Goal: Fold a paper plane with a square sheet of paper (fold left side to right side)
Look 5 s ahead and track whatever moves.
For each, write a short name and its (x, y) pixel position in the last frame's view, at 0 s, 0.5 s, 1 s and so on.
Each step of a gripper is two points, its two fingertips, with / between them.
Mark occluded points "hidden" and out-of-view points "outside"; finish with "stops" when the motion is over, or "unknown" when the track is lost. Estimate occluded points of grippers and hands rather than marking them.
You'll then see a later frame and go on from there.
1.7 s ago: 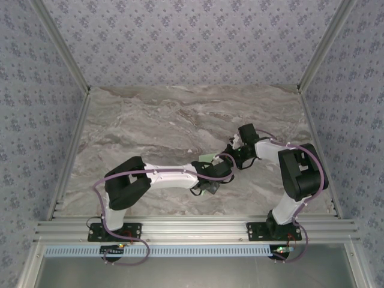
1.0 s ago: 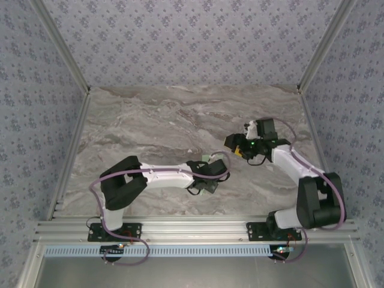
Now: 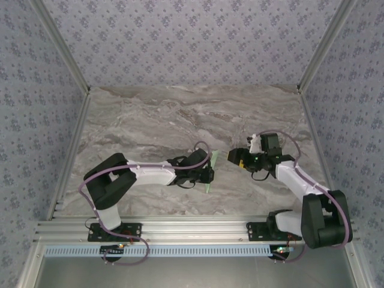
green folded paper plane: (210, 167) (211, 162) (214, 159) (215, 157) (214, 158) (212, 160) (210, 162) stops
robot's left gripper: (210, 175)/(211, 176) (212, 170)/(213, 170) (217, 167)/(218, 167) (216, 168)/(218, 167) (216, 166)/(217, 166) (214, 170)/(215, 169) (213, 169)/(214, 169) stops
robot's right gripper: (226, 158)/(235, 163) (223, 179)/(231, 179) (219, 183)/(226, 181) (217, 181)/(222, 179) (220, 175)/(226, 174) (223, 158)/(229, 159) (216, 148)/(223, 152) (209, 145)/(216, 150) (210, 148)/(216, 153) (209, 152)/(215, 156) (208, 154)/(213, 157)

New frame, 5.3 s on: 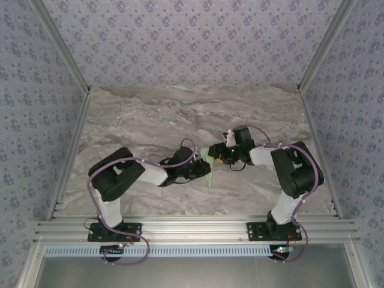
robot's left gripper: (210, 169)/(211, 169) (209, 169)/(211, 168) (201, 168)/(207, 165) (199, 162)/(203, 159) (204, 161)/(207, 158) (207, 159)/(207, 159) (203, 159)/(203, 159) stops

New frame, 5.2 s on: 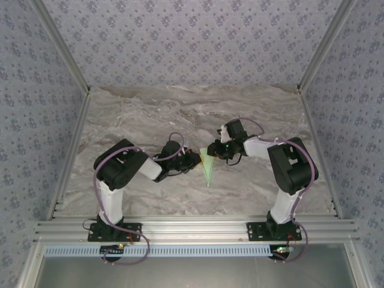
robot's left gripper: (202, 160)/(202, 160) (203, 160)/(203, 160) (202, 160)/(202, 160) (202, 160)/(202, 160) (200, 159)/(200, 159) (200, 159)/(200, 159) (200, 159)/(200, 159) (200, 159)/(200, 159) (191, 160)/(194, 157) (207, 163)/(209, 162) (207, 169)/(209, 168)

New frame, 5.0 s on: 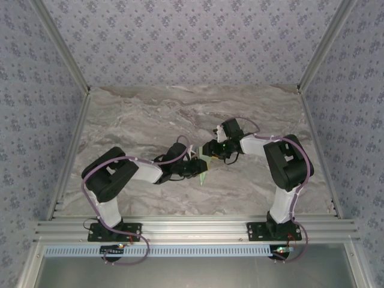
robot's left gripper: (206, 169)/(208, 168) (204, 172)/(205, 171) (204, 172)/(204, 172) (203, 172)/(203, 172) (203, 172)/(203, 172) (203, 171)/(203, 171) (205, 168)/(206, 167) (207, 174)/(209, 173) (205, 174)/(207, 174) (204, 175)/(204, 175) (204, 175)/(204, 175)
robot's right gripper: (202, 154)/(209, 156) (203, 154)/(209, 156) (205, 151)/(209, 152) (205, 160)/(208, 161) (202, 159)/(205, 160) (202, 159)/(205, 159) (203, 159)/(205, 159) (203, 159)/(205, 159) (203, 159)/(206, 159) (204, 158)/(206, 158) (210, 149)/(211, 149)

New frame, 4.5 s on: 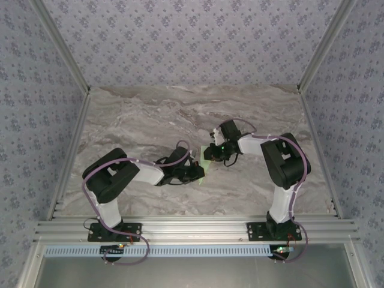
robot's left gripper: (204, 175)/(204, 175) (204, 175)/(204, 175) (204, 175)/(204, 175) (204, 175)/(204, 175) (204, 176)/(204, 176) (198, 182)/(199, 182) (204, 177)/(206, 177) (204, 181)/(205, 180) (203, 182)/(203, 181) (203, 181)/(203, 181) (200, 177)/(205, 176)
robot's right gripper: (204, 158)/(206, 158) (210, 149)/(211, 149) (219, 136)/(221, 136) (201, 162)/(203, 163) (201, 166)/(202, 166) (201, 166)/(202, 166) (201, 165)/(202, 166) (201, 166)/(202, 166) (202, 165)/(203, 165) (209, 150)/(211, 150) (219, 132)/(224, 134)

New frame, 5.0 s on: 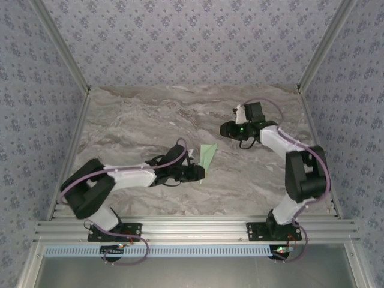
green folded paper plane: (206, 158) (205, 159) (203, 159) (202, 158) (208, 165) stops
robot's left gripper: (200, 176)/(205, 175) (174, 157)/(184, 156) (161, 160)/(173, 159) (157, 161)/(169, 159) (155, 160)/(169, 159) stops
robot's right gripper: (220, 132)/(225, 134) (203, 157)/(215, 157) (208, 163)/(211, 163) (206, 155)/(206, 155) (218, 162)/(225, 163) (205, 176)/(216, 174) (203, 178)/(217, 174) (207, 178)/(221, 174) (204, 173)/(218, 167) (205, 173)/(218, 167) (207, 173)/(213, 171)

